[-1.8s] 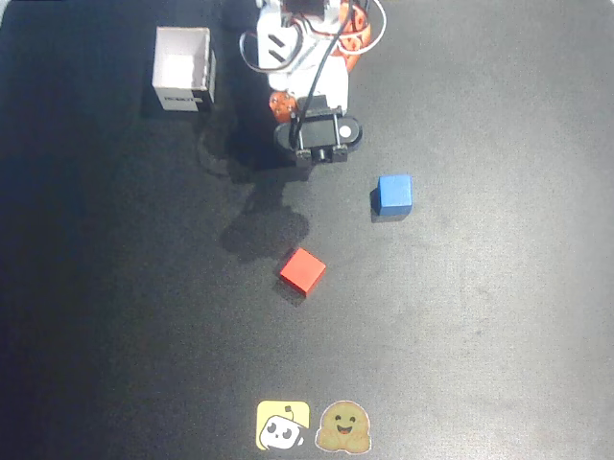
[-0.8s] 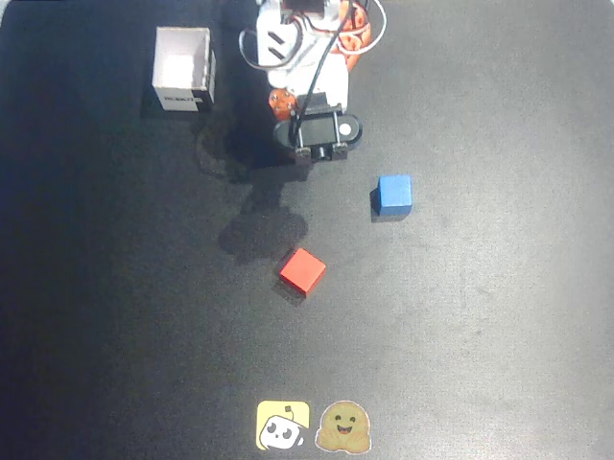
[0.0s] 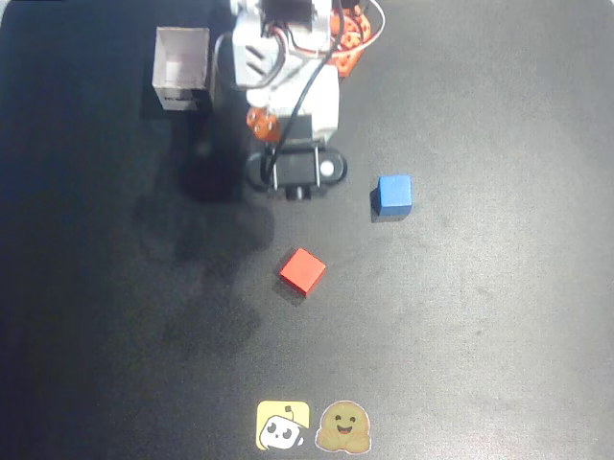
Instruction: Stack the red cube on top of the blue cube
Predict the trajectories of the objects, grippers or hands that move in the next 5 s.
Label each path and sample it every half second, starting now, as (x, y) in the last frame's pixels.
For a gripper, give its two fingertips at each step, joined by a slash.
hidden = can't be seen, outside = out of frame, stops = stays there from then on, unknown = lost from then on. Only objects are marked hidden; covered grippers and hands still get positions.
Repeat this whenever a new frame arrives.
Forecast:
red cube: (302, 272) (302, 272) (302, 272) (302, 272) (302, 272) (302, 272) (304, 272) (308, 276) (306, 266) (305, 244) (315, 224)
gripper: (301, 167)/(301, 167) (295, 214)/(295, 214) (291, 250)/(291, 250) (295, 252)/(294, 252) (302, 263)/(302, 263) (310, 271)/(310, 271) (317, 262)/(294, 280) (320, 265)/(296, 283) (322, 241)/(295, 261) (321, 234)/(297, 251) (321, 225)/(305, 235)

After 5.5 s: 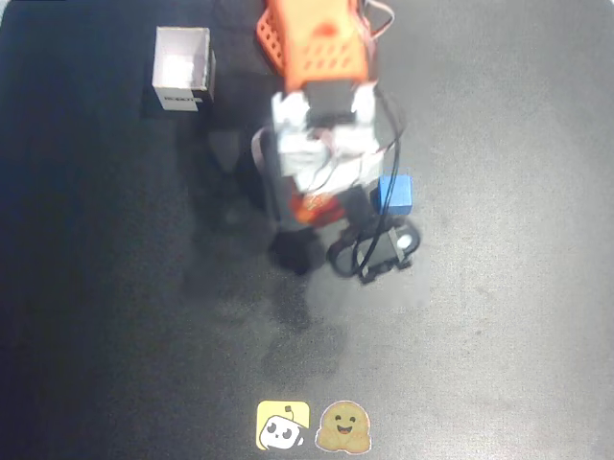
red cube: (325, 204) (379, 190) (390, 200) (394, 206) (391, 194) (389, 190) (389, 194) (389, 193) (391, 188) (391, 183) (391, 180)
gripper: (339, 202)/(320, 208) (398, 193)/(378, 195) (413, 199)/(393, 204) (408, 203)/(389, 210) (407, 188)/(387, 193) (410, 195)/(390, 196) (409, 202)/(389, 202) (409, 201)/(388, 202) (407, 196)/(387, 197) (408, 187)/(388, 189) (409, 184)/(388, 185)

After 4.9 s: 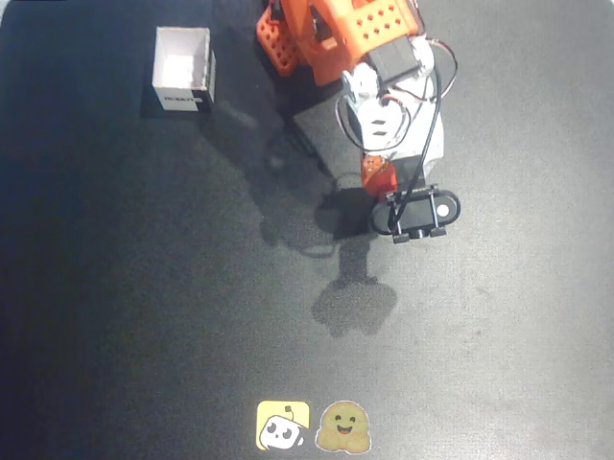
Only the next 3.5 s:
gripper: (408, 184)/(387, 186) (410, 183)/(388, 184) (413, 184)/(383, 187) (439, 188)/(405, 195) (369, 210)/(359, 211) (307, 201)/(306, 201) (298, 176)/(298, 176) (304, 151)/(304, 151)

